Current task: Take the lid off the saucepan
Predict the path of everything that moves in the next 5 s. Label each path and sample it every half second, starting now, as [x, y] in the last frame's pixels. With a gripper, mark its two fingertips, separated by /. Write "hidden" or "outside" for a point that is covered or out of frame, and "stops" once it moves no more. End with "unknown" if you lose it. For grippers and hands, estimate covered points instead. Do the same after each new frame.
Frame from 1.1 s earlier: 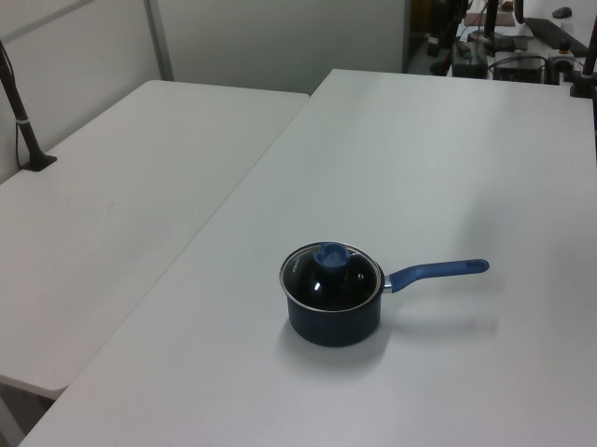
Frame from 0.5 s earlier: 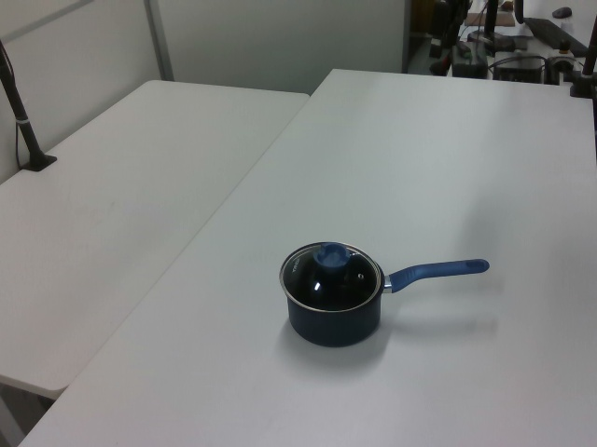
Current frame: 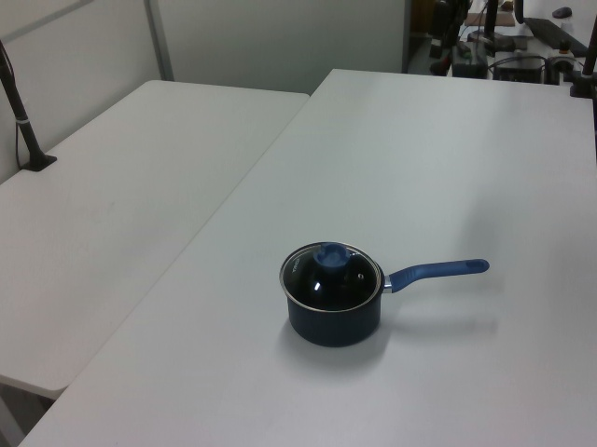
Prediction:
glass lid with blue knob: [331, 275] [331, 275] [331, 275] [325, 275] [323, 276] [327, 276] [326, 277] [335, 258] [364, 209] [434, 156] [451, 177]
gripper: [450, 46]/[435, 58] [433, 70]/[426, 86] [385, 148]/[365, 167] [344, 249]/[311, 271] [335, 249]/[302, 272] [332, 234]/[299, 257] [336, 243]/[305, 268] [335, 255]/[315, 273] [365, 186]/[352, 205] [426, 136]/[424, 154] [445, 158]/[444, 175]

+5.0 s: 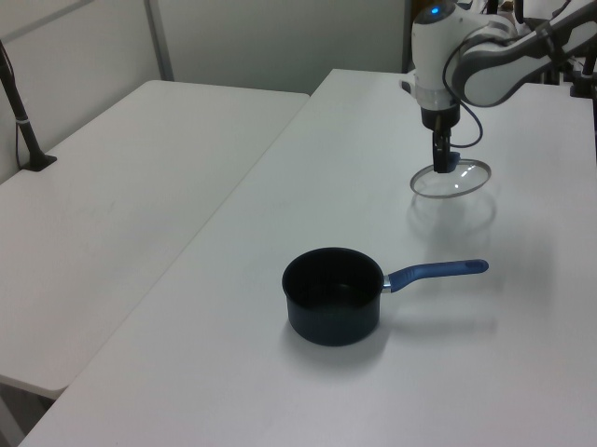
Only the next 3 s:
glass lid with blue knob: [451, 176] [452, 187] stops
gripper: [445, 157]/[443, 175] [449, 170]/[448, 187] [445, 152]/[436, 178] [438, 68]/[419, 90] [444, 58]/[425, 78] [444, 54]/[429, 66] [445, 52]/[429, 61]

